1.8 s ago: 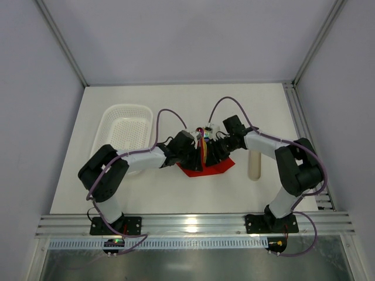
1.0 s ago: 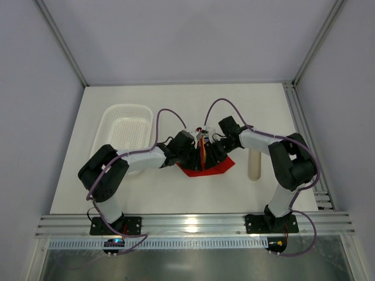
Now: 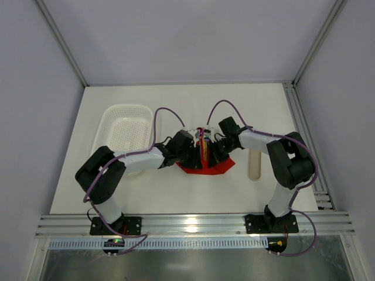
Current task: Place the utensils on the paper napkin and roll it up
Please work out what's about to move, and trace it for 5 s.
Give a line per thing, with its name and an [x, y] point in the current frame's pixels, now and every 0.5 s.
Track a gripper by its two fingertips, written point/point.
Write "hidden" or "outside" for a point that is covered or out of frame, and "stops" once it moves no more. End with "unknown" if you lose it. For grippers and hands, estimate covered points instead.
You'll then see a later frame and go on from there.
robot's left gripper: [197, 167]/[202, 167] [197, 169]/[202, 169] [198, 169]/[202, 169] [197, 170]/[202, 170] [195, 171]/[201, 172] [200, 173]/[205, 174] [199, 174]/[204, 175] [199, 174]/[204, 175] [199, 174]/[204, 175] [195, 176]/[200, 177] [187, 178]/[193, 178]
robot's right gripper: [209, 167]/[209, 167] [210, 167]/[211, 167] [214, 158]/[214, 158] [213, 170]/[213, 170] [216, 169]/[216, 169] [216, 170]/[216, 170] [209, 171]/[209, 171] [212, 163]/[213, 163] [212, 173]/[212, 173] stops

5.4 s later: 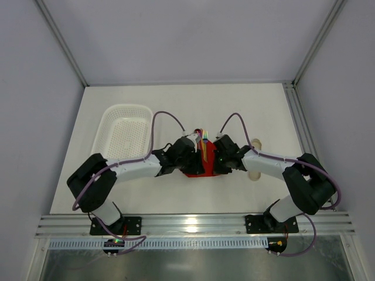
robot's right gripper: [214, 173]/[214, 173] [215, 173]/[215, 173] [221, 175]/[221, 176] [222, 175]/[222, 175] [220, 174]/[220, 174] [218, 174]/[220, 174] [217, 173]/[229, 176] [212, 167]/[225, 171] [210, 164]/[222, 167] [208, 166]/[220, 167] [211, 172]/[222, 172]

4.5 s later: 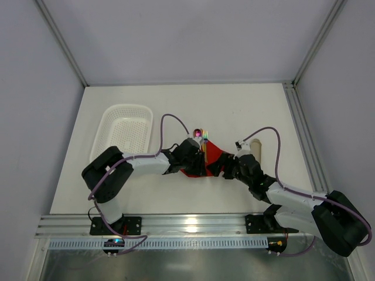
red paper napkin: [205, 160] [205, 160] [205, 160] [204, 160] [204, 160] [203, 160] [201, 160] [200, 159] [199, 160] stops
robot's left gripper: [201, 174]/[206, 174] [201, 174]/[206, 174] [201, 174]/[207, 174] [201, 174]/[207, 174] [201, 174]/[207, 174] [201, 174]/[207, 174] [198, 173]/[205, 174] [196, 174]/[203, 174] [196, 174]/[203, 174] [192, 173]/[202, 173] [189, 158]/[200, 157]
robot's right gripper: [208, 166]/[220, 167] [211, 172]/[222, 172] [217, 172]/[221, 171] [216, 170]/[219, 170] [216, 169]/[218, 169] [210, 169]/[214, 169] [208, 170]/[213, 169] [208, 168]/[213, 167] [205, 171]/[210, 170] stops

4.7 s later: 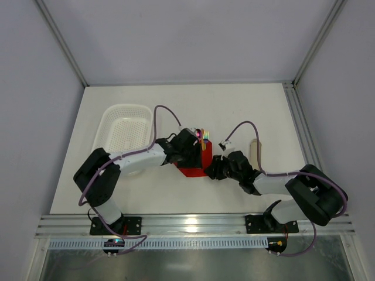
robot's left gripper: [190, 167]/[201, 166] [191, 158]/[203, 158] [196, 160]/[200, 160] [192, 163]/[193, 163] [192, 164]/[193, 164] [193, 165]/[193, 165] [193, 165]/[193, 165] [193, 166]/[193, 166] stops
robot's right gripper: [204, 171]/[209, 170] [204, 171]/[209, 169] [204, 171]/[209, 170] [205, 170]/[209, 169] [204, 166]/[206, 166] [204, 172]/[206, 172] [204, 173]/[206, 172] [206, 174]/[209, 174] [210, 171]/[213, 170] [204, 174]/[205, 174] [204, 178]/[204, 178]

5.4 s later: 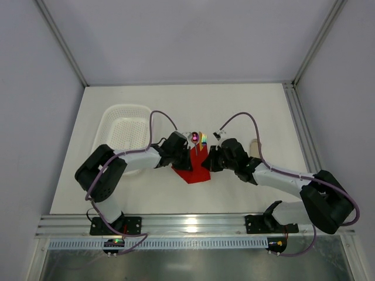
robot's left gripper: [192, 170]/[192, 170] [193, 171]/[193, 171] [193, 171]/[193, 171] [193, 171]/[193, 171] [192, 171]/[192, 171] [192, 171]/[192, 171] [177, 165]/[187, 165] [173, 174]/[183, 172] [183, 177]/[192, 174] [187, 171]/[195, 168] [188, 172]/[196, 169]
robot's right gripper: [202, 164]/[202, 164] [194, 152]/[194, 152] [197, 149]/[197, 149] [198, 149]/[198, 149] [203, 163]/[203, 163] [198, 172]/[198, 172] stops

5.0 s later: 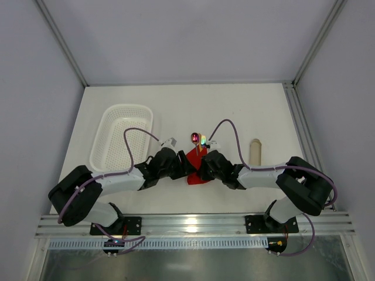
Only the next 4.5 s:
robot's left gripper: [188, 172]/[196, 169] [186, 176]/[195, 173] [183, 179]/[193, 176] [187, 177]/[196, 173] [186, 173]/[196, 170] [188, 173]/[197, 170] [184, 172]/[193, 169] [183, 172]/[192, 170] [187, 170]/[193, 169] [193, 168]/[193, 168]

